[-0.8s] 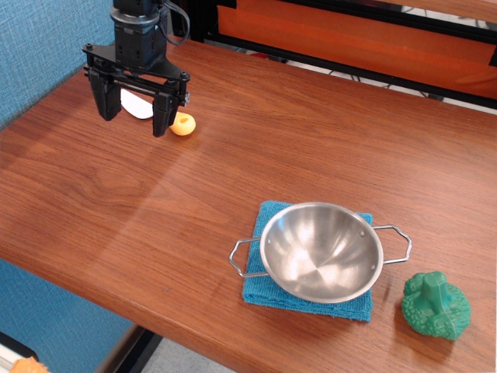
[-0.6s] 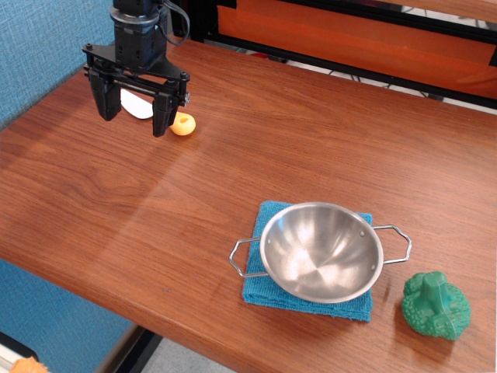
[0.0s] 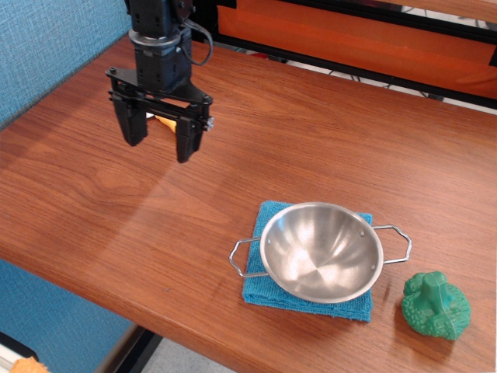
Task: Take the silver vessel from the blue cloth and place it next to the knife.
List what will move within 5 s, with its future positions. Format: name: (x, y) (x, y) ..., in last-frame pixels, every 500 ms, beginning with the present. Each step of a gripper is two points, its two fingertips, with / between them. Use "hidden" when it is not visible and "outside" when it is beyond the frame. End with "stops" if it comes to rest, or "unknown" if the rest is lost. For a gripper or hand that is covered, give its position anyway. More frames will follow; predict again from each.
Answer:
silver two-handled bowl: (322, 253) (322, 253) (322, 253) (322, 253) (323, 254) (324, 252) (316, 227) (298, 183) (283, 152) (283, 144) (279, 140)
black robot gripper: (135, 144)/(183, 161) (188, 169)/(233, 193) (230, 192)/(272, 221) (255, 213)/(294, 241) (268, 227)/(293, 246) (275, 234)/(287, 244) (266, 212)/(276, 220) (249, 177)/(258, 184) (237, 151)/(246, 156) (238, 144)/(249, 150) (231, 141)/(251, 151)

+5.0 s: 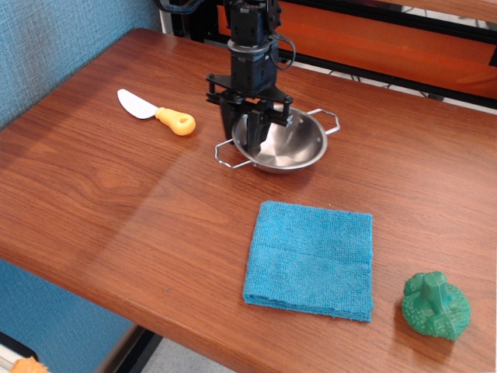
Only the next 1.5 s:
black robot gripper: (231, 141)/(251, 151) (215, 132)/(253, 147) (186, 116)/(230, 136) (127, 125)/(175, 148)

